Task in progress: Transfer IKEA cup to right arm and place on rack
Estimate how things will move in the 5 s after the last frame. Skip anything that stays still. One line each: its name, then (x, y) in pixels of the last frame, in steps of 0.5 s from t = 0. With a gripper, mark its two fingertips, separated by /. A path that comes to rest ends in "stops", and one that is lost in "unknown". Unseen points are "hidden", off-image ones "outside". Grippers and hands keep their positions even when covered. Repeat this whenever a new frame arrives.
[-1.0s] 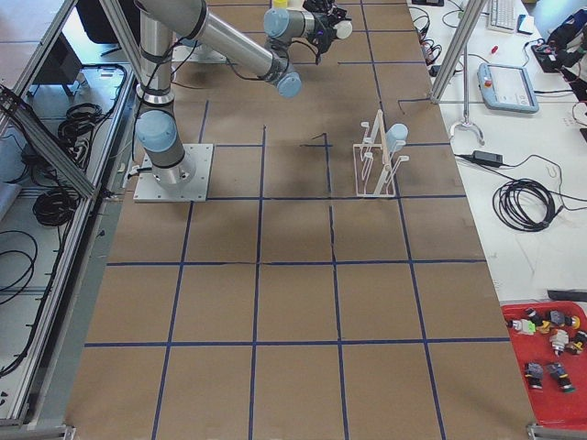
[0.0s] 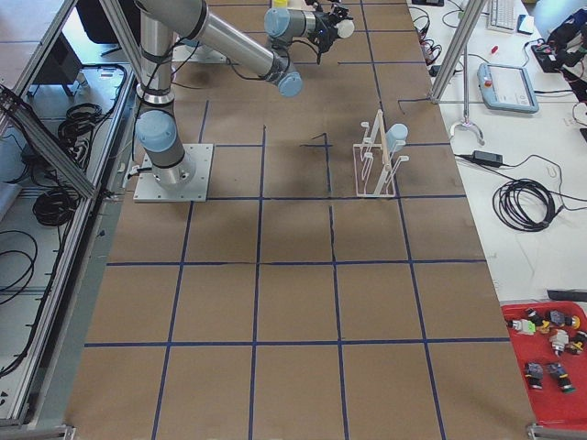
white cup: (344, 29) (367, 36) (383, 55) (399, 76) (411, 102) (423, 130) (419, 140) (414, 148) (409, 155) (405, 160) (402, 165)
robot's left gripper: (342, 11)/(325, 14) outside/(337, 4) outside/(345, 4) outside/(341, 7) outside outside stops
robot's right gripper: (353, 20)/(345, 36) (376, 26)/(367, 43) (396, 45)/(389, 65) (409, 69)/(405, 90) (423, 95)/(421, 115) (432, 123)/(431, 141) (428, 136)/(427, 153) (422, 143)/(421, 160) (417, 144)/(416, 163) (417, 139)/(415, 162) (419, 115)/(418, 138)

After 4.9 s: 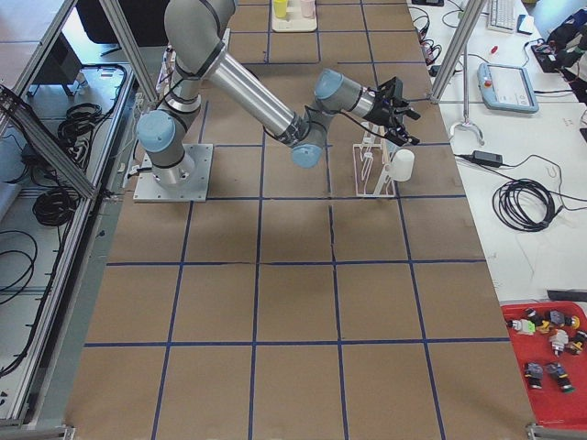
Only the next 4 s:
robot's right gripper: (420, 117)/(418, 141) (403, 97)/(401, 121) (373, 91)/(371, 114) (342, 71)/(340, 92) (319, 52)/(320, 71) stops

